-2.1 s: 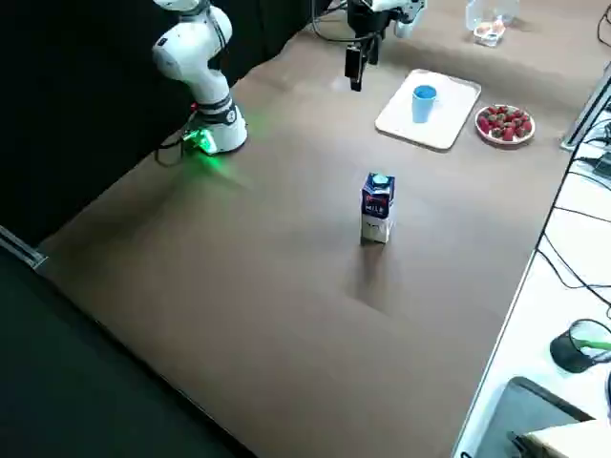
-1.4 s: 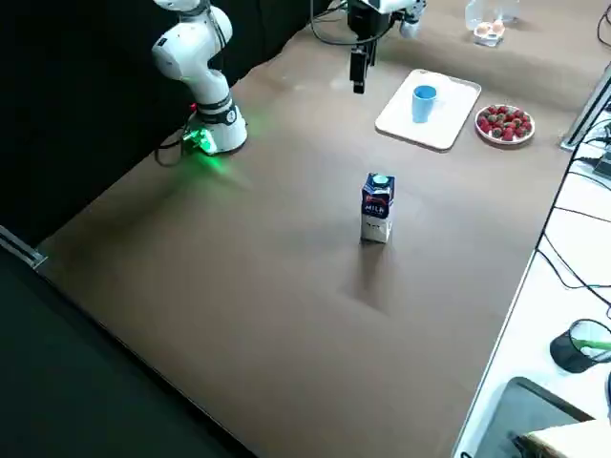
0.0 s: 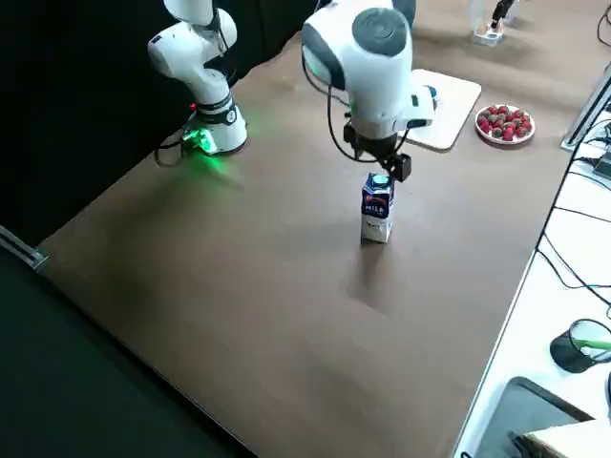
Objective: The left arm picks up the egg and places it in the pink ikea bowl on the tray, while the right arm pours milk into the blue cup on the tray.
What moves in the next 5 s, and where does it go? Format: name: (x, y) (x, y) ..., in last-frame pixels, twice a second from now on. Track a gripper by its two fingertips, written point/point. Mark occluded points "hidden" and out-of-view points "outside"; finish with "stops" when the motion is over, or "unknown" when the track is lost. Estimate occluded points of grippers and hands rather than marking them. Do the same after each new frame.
light brown egg: (497, 27) (497, 27) (497, 27) (497, 27) (497, 27) hidden hidden hidden (466, 18) (452, 50) (439, 78)
left gripper: (402, 179)/(382, 162) (402, 220)/(374, 199) (397, 234)/(366, 213) (395, 235)/(362, 216) (396, 229)/(361, 213) (397, 224)/(361, 210) (397, 221)/(361, 208) (396, 219)/(361, 207) (395, 217)/(361, 207) (393, 214)/(363, 206) (392, 210)/(366, 203)
right gripper: (494, 27)/(502, 16) (493, 30)/(502, 19) (493, 32)/(502, 20) (494, 32)/(502, 22) (495, 32)/(501, 23) outside outside outside (460, 20)/(468, 12) (446, 51)/(454, 43) (437, 76)/(444, 68)

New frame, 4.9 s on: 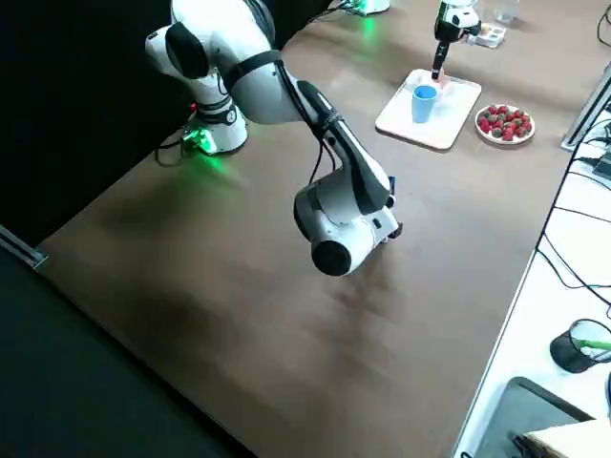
blue and white milk carton: (378, 208) hidden hidden hidden hidden (402, 98) (400, 82) (399, 73) (397, 77) (396, 82) (398, 83)
light brown egg: (439, 77) (440, 83) (442, 89) hidden hidden hidden hidden (442, 92) stops
left gripper: (391, 212)/(365, 205) (397, 197)/(371, 189) (403, 182)/(378, 173) (410, 157)/(387, 146) (418, 125)/(398, 111) (419, 102)/(403, 85) (414, 88)/(400, 70) (410, 79)/(398, 61) (409, 83)/(397, 65) (409, 87)/(396, 68) (410, 88)/(397, 70)
right gripper: (434, 78)/(442, 71) (453, 58)/(460, 49) (471, 38)/(478, 28) outside outside outside outside outside outside outside outside

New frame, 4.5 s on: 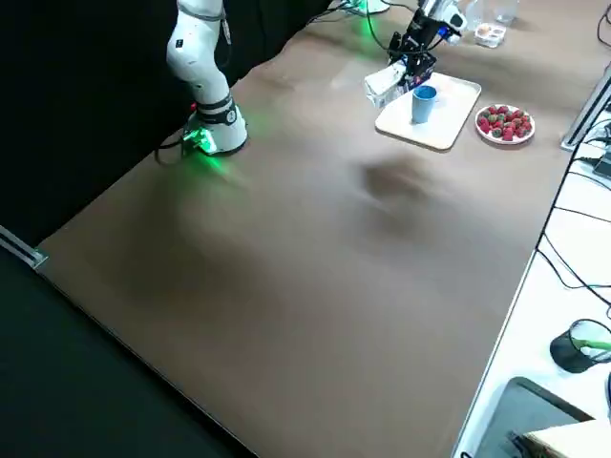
blue and white milk carton: (396, 82) (398, 83) (399, 84) (402, 86) (399, 97) (396, 109) (394, 124) (392, 148) (391, 172) (383, 191) (375, 199)
left gripper: (409, 87)/(396, 69) (410, 88)/(397, 70) (411, 90)/(398, 71) (414, 91)/(401, 72) (413, 103)/(397, 84) (411, 114)/(393, 97) (409, 130)/(389, 113) (406, 154)/(384, 140) (403, 179)/(380, 167) (395, 197)/(370, 187) (390, 206)/(361, 196)

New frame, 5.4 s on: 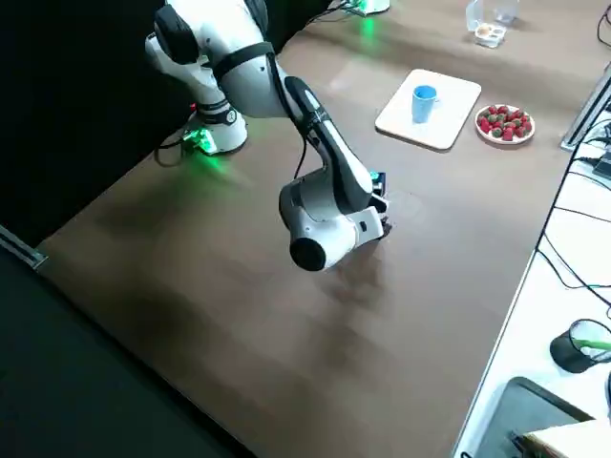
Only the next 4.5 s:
left gripper: (386, 211)/(354, 200) (384, 216)/(354, 202) (382, 222)/(353, 203) (381, 225)/(354, 202) (397, 193)/(372, 166) (413, 161)/(391, 129) (419, 129)/(404, 96) (411, 97)/(411, 68) (394, 73)/(406, 46) (366, 59)/(387, 35)

